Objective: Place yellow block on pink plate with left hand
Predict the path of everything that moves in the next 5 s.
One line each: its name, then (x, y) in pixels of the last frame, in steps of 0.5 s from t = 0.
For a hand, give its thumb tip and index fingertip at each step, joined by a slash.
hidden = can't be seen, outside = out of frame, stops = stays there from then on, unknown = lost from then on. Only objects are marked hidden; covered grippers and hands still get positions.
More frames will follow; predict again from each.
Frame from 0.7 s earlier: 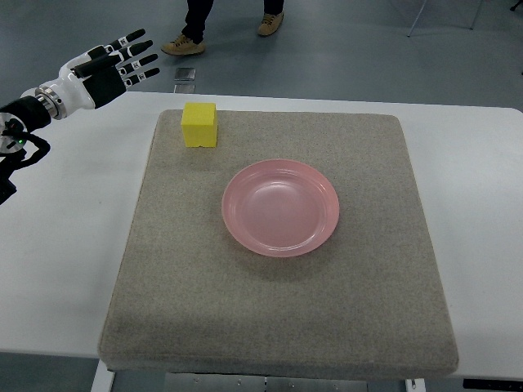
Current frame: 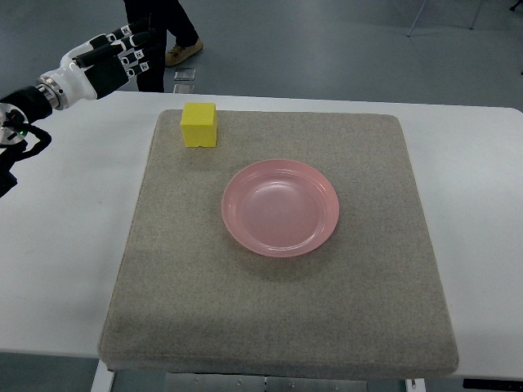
yellow block: (199, 125) (199, 125) (199, 125) (199, 125) (199, 125) (197, 114) (218, 119) (269, 167) (276, 191) (277, 199) (277, 199)
black and white robot hand: (150, 36)/(147, 21) (169, 78)/(175, 49) (189, 120)/(203, 77) (198, 138)/(218, 89) (199, 139)/(218, 100) (197, 127)/(213, 95) (215, 132)/(236, 101) (261, 180)/(293, 152) (268, 203)/(302, 178) (267, 211)/(306, 184) (258, 174)/(303, 117)

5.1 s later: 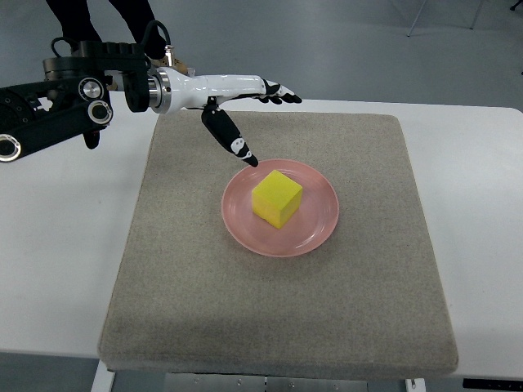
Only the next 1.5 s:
black and white robot hand: (257, 165)/(301, 101) (226, 63)/(228, 14) (194, 55)/(201, 24) (162, 47)/(173, 33)

